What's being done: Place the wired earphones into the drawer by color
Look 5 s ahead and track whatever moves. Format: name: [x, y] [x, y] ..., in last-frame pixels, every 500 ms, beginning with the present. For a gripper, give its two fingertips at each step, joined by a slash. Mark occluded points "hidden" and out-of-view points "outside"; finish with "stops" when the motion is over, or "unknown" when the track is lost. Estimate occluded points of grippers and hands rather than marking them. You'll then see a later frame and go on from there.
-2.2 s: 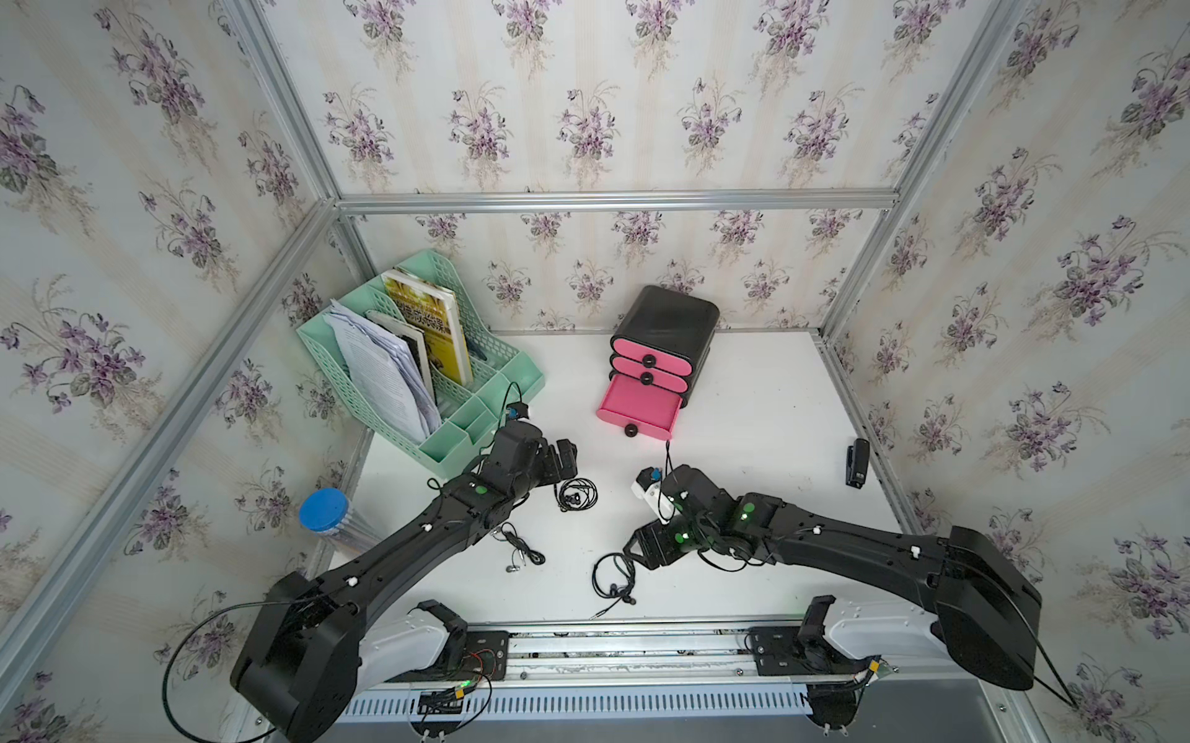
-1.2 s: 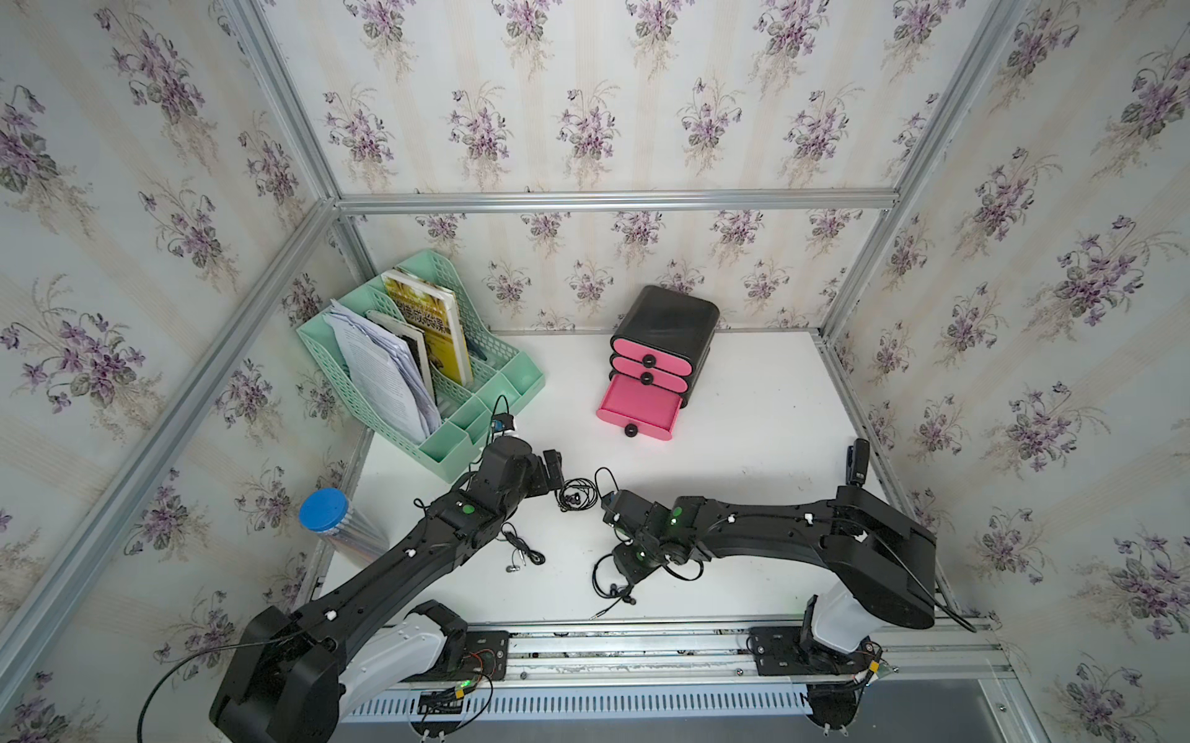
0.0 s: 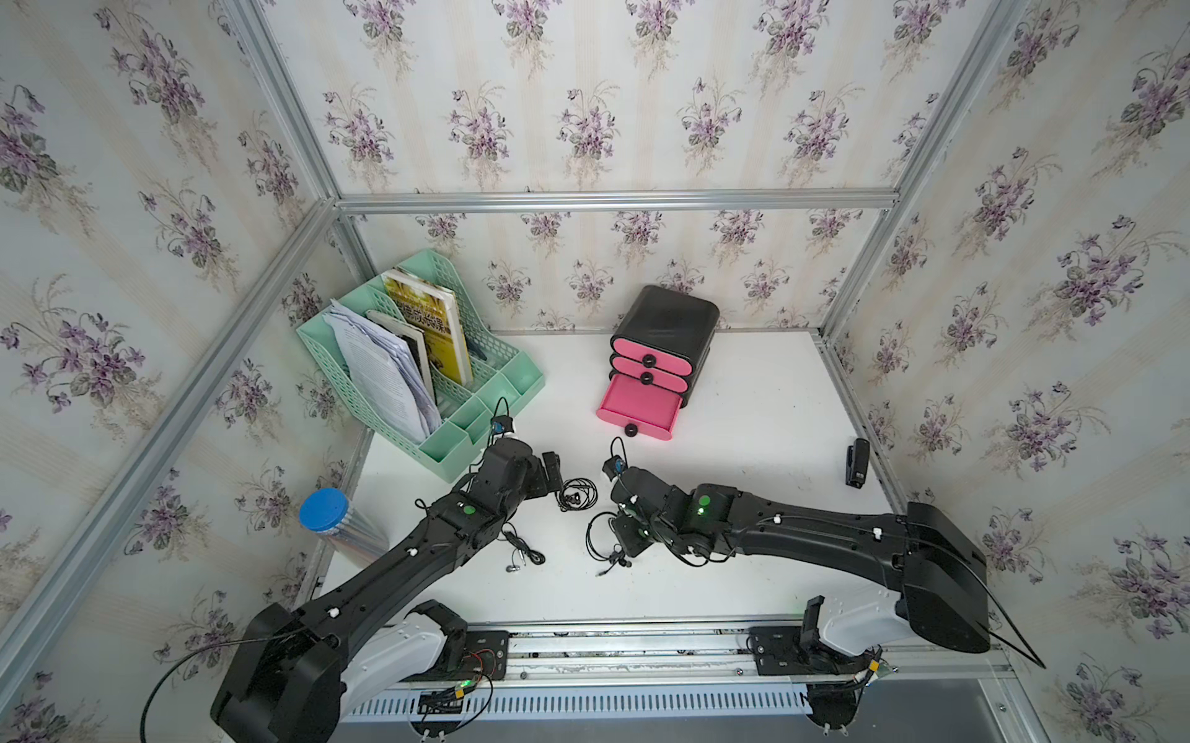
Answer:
black looped earphones: [608, 541] [627, 464] [650, 406] [654, 389] [653, 390] [651, 394] [649, 398] stops
robot's right gripper: [619, 523]/[621, 521] [639, 445]/[642, 444] [668, 397]/[670, 396] [674, 382]/[677, 383] [672, 378]/[674, 379] [667, 384]/[669, 385] [664, 397]/[666, 398] [660, 398]/[663, 398] [653, 394]/[663, 396] [654, 393]/[668, 396] [660, 408]/[693, 410]

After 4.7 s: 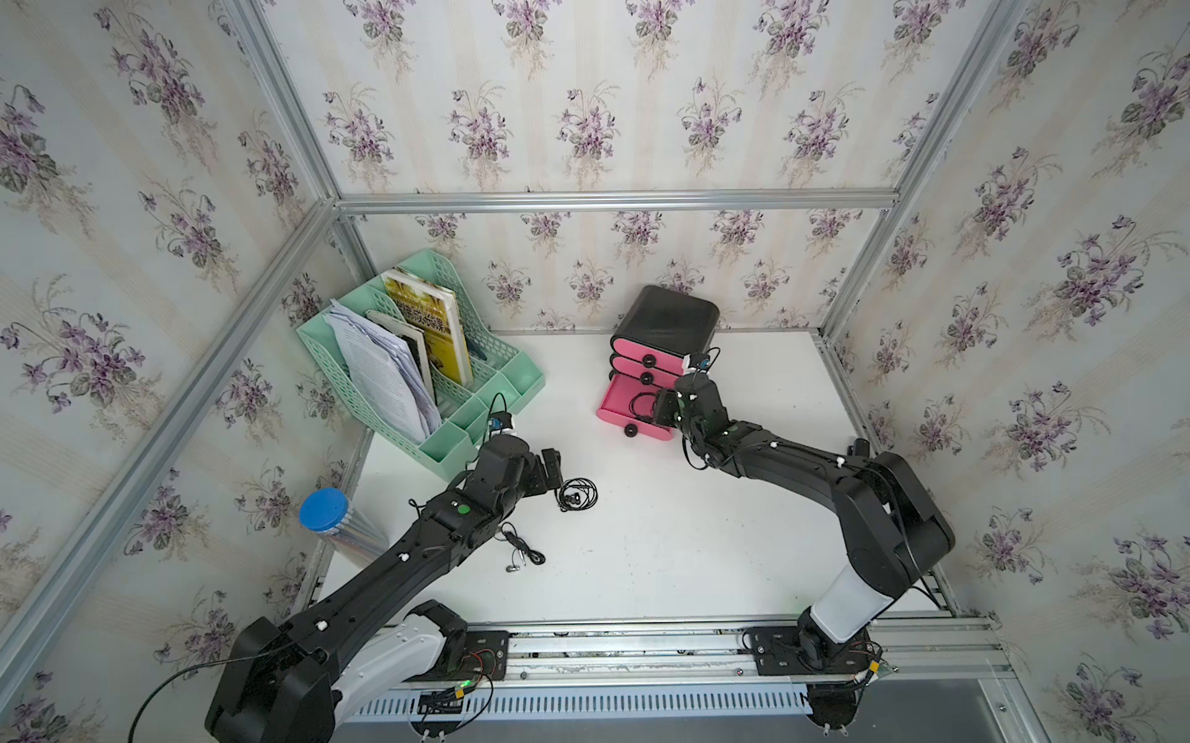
black bundled earphones: [521, 546] [521, 546] [521, 546] [521, 546] [521, 546] [522, 532] [525, 514] [539, 485] [571, 438] [602, 399] [619, 396]
robot's left gripper: [515, 464]/[559, 456] [504, 487]/[550, 476] [493, 543]/[533, 522] [504, 548]/[531, 532] [509, 547]/[524, 538] [515, 543]/[518, 541] [522, 521]/[524, 520] [541, 461]/[543, 460] [581, 403]/[583, 403] [612, 380]/[614, 380] [626, 376]/[628, 376]
robot's right gripper: [656, 394]/[674, 397] [661, 424]/[704, 422] [669, 436]/[709, 432] [678, 432]/[720, 432] [681, 431]/[723, 431] [683, 430]/[725, 430] [684, 430]/[726, 430] [686, 429]/[728, 429] [693, 426]/[737, 427] [701, 431]/[745, 432] [707, 432]/[751, 434]

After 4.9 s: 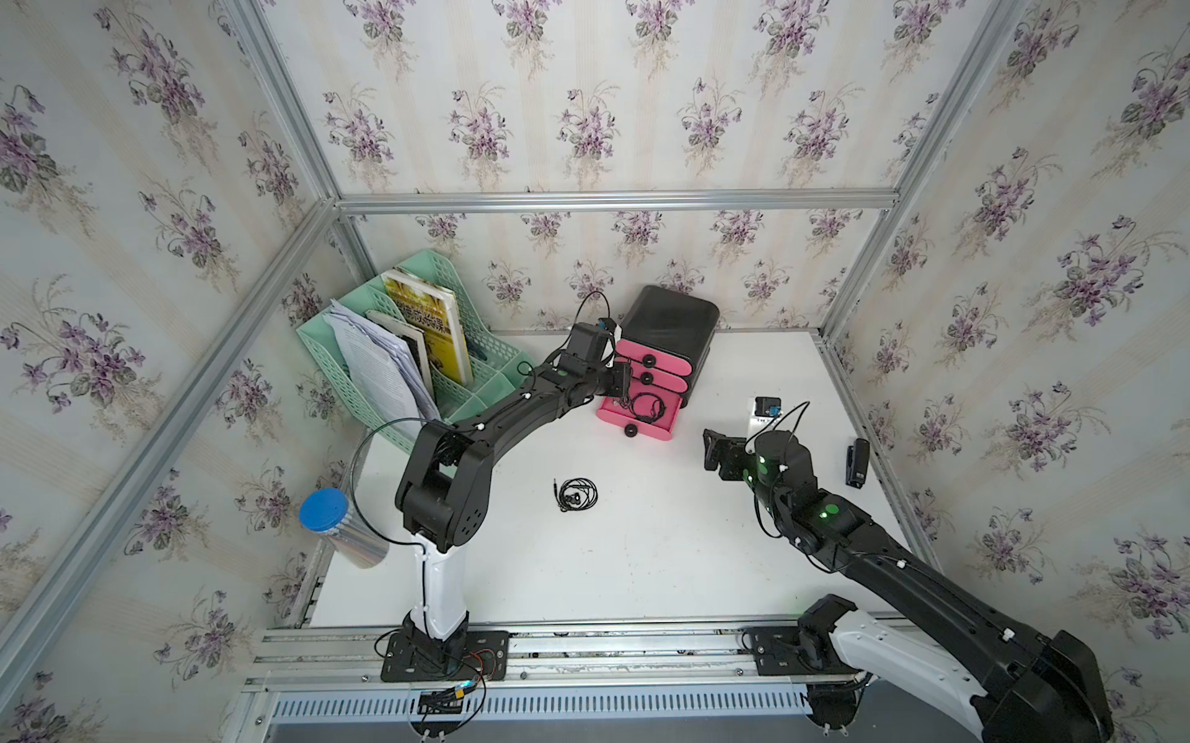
robot's left gripper: [625, 376]/[627, 376] [625, 379]/[627, 379] [621, 382]/[623, 382] [621, 385]/[622, 385] [621, 390]/[623, 390] [620, 387]/[633, 387] [620, 376]/[632, 376] [619, 381]/[627, 380] [619, 387]/[625, 386] [606, 374]/[621, 372] [554, 403]/[595, 396]
robot's right gripper: [706, 432]/[750, 434] [708, 433]/[753, 435] [709, 433]/[754, 435] [707, 434]/[752, 436] [707, 432]/[751, 434] [707, 432]/[751, 434] [705, 433]/[749, 434] [705, 433]/[749, 434] [705, 433]/[750, 434] [679, 436]/[720, 430] [611, 467]/[642, 450]

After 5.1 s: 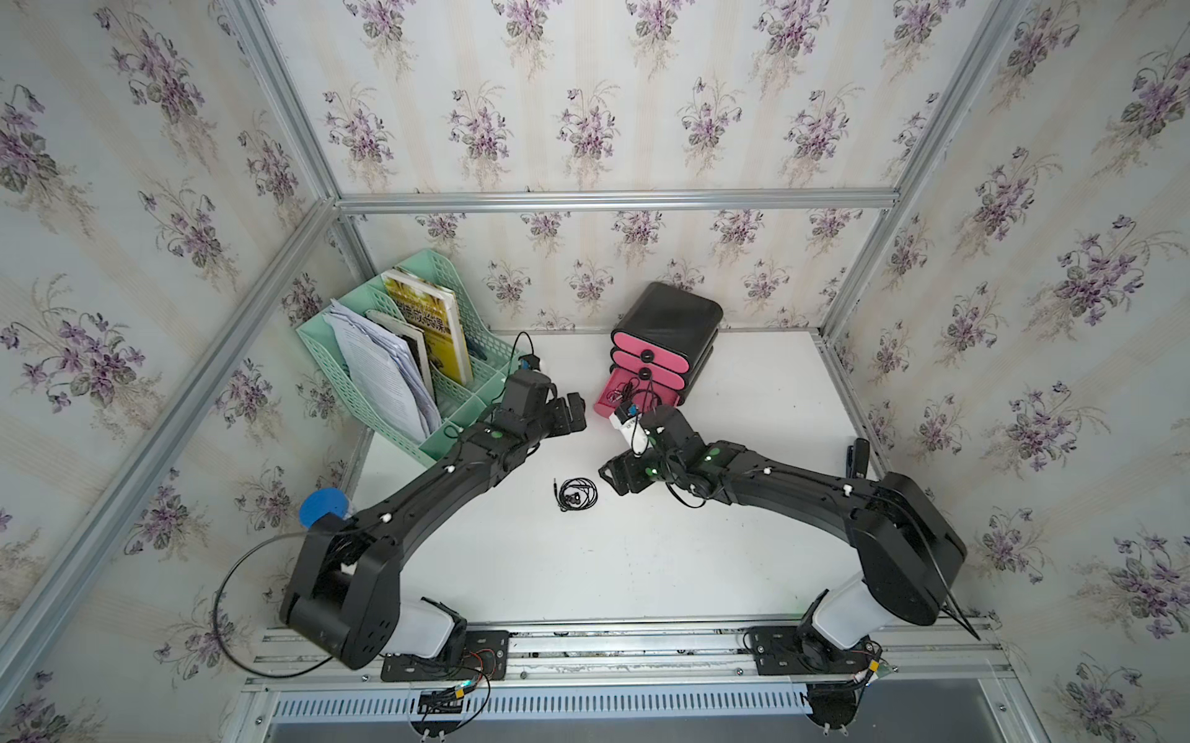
robot's left gripper: [541, 411]/[583, 404] [489, 449]/[536, 439] [474, 467]/[522, 456] [474, 469]/[522, 458] [474, 471]/[522, 460] [468, 474]/[517, 462] [467, 477]/[516, 465] [473, 473]/[521, 462] [493, 467]/[539, 458] stops
robot's right gripper: [600, 474]/[628, 457] [569, 486]/[597, 473] [564, 509]/[589, 492] [566, 515]/[582, 499] [570, 514]/[578, 505] [575, 508]/[576, 506] [577, 491]/[578, 489] [588, 455]/[589, 454] [617, 417]/[619, 416] [639, 401]/[641, 400] [642, 400]/[644, 399]

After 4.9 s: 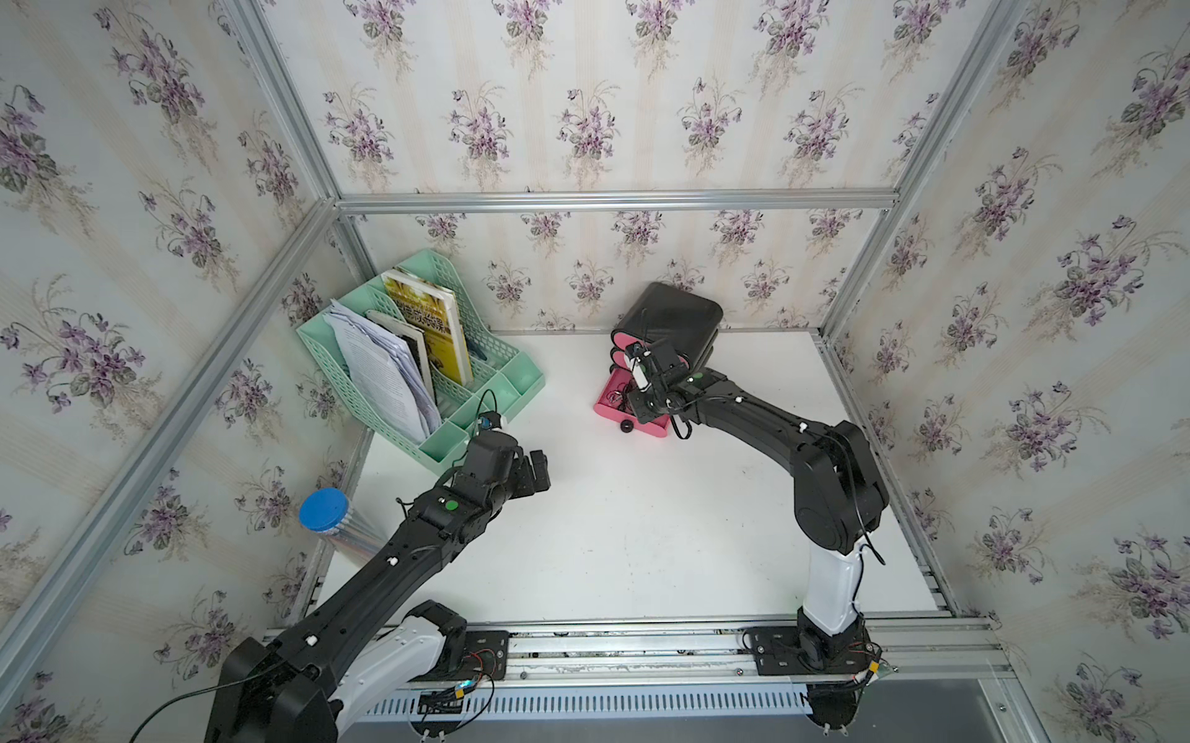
robot's left gripper: [500, 469]/[545, 460] [500, 469]/[545, 460] [500, 468]/[545, 459] [502, 468]/[547, 460] [513, 465]/[556, 456] [556, 445]/[593, 433] [593, 426]/[618, 410] [602, 427]/[618, 416] [609, 427]/[620, 418] [616, 420]/[627, 411] [619, 412]/[631, 403]
robot's right gripper: [642, 400]/[644, 399] [640, 398]/[642, 398] [632, 399]/[634, 399] [627, 400]/[634, 397] [630, 393]/[642, 388] [657, 393]/[670, 390] [681, 410]/[694, 408] [694, 412]/[708, 411] stops

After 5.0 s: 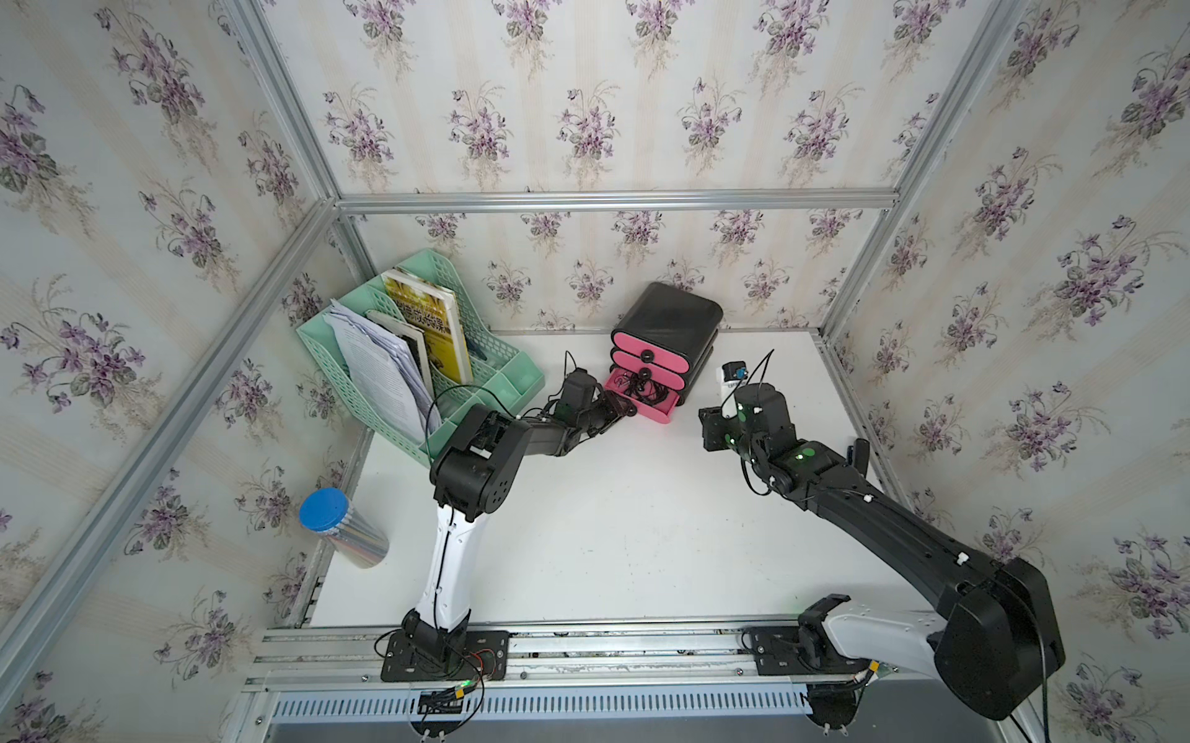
robot's left gripper: [619, 412]/[631, 403] [618, 403]/[629, 393] [622, 390]/[633, 380] [615, 394]/[631, 381] [547, 399]/[586, 387] [481, 419]/[532, 419] [456, 424]/[509, 430] [439, 444]/[485, 444] [455, 427]/[498, 431] stops
robot's right gripper: [700, 412]/[714, 411] [703, 411]/[717, 410] [705, 411]/[719, 410] [708, 412]/[723, 411] [723, 410]/[751, 410] [721, 405]/[772, 407] [728, 407]/[780, 407] [744, 410]/[793, 414] [748, 415]/[796, 419] [752, 412]/[799, 415] [757, 427]/[804, 433]

